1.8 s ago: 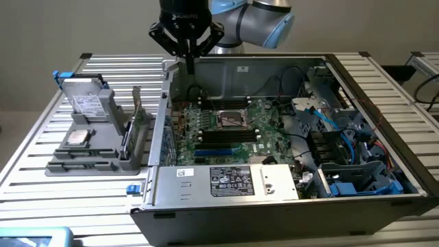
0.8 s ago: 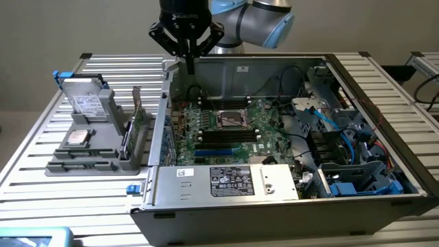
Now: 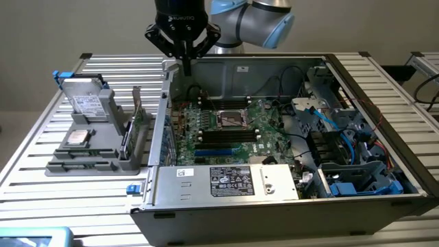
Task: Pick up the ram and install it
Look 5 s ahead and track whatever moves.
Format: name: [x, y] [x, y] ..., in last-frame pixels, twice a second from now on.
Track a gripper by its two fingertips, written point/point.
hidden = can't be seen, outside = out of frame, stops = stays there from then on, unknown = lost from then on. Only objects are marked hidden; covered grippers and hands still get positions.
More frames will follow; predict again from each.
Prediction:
gripper: [188, 74]/[188, 74] [181, 77]/[181, 77] [180, 86]/[179, 86] [175, 91]/[175, 91] [164, 92]/[163, 92] [151, 94]/[151, 94] [139, 96]/[139, 96] [128, 98]/[127, 98] [116, 101]/[116, 101] [105, 105]/[105, 105] [94, 108]/[94, 108]

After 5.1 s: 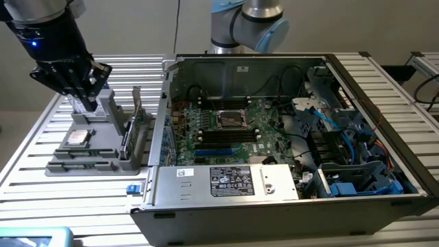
gripper: [92, 109]/[92, 109] [83, 111]/[83, 111] [79, 113]/[79, 113] [74, 115]/[73, 115] [68, 115]/[68, 115] [71, 115]/[71, 115] [70, 118]/[69, 118] [66, 123]/[66, 123] [63, 128]/[63, 128] stops

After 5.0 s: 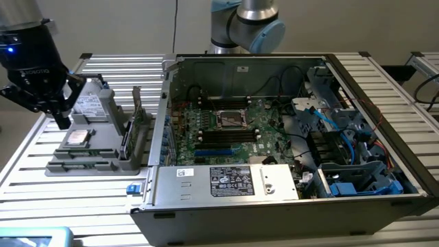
gripper: [66, 127]/[66, 127] [69, 126]/[69, 126] [73, 122]/[72, 122] [75, 120]/[74, 120] [76, 119]/[76, 119] stops

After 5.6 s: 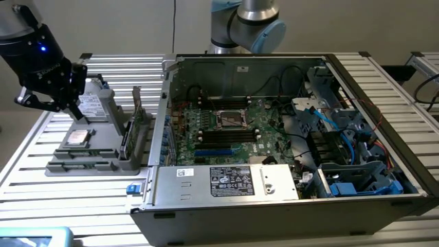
gripper: [77, 118]/[77, 118] [77, 118]/[76, 118] [76, 118]/[76, 118] [76, 118]/[76, 118] [76, 118]/[76, 118] [76, 118]/[76, 118] [75, 118]/[75, 118] [75, 119]/[75, 119] [74, 119]/[73, 120] [74, 117]/[69, 125] [73, 118]/[67, 127]

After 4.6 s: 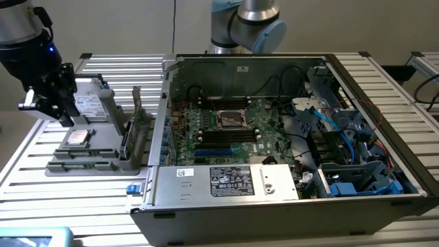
gripper: [74, 117]/[69, 126] [72, 119]/[67, 128] [69, 124]/[63, 134] [69, 130]/[63, 140] [70, 133]/[65, 143] [73, 136]/[67, 146] [75, 139]/[69, 149] [77, 141]/[72, 151] [79, 143]/[74, 153] [81, 146]/[76, 156] [82, 149]/[77, 159]

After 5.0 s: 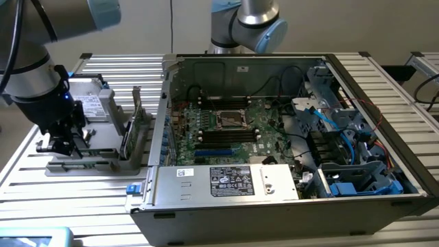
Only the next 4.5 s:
gripper: [82, 149]/[77, 159] [84, 152]/[79, 162] [85, 154]/[81, 164] [86, 156]/[82, 166] [87, 158]/[83, 168] stops

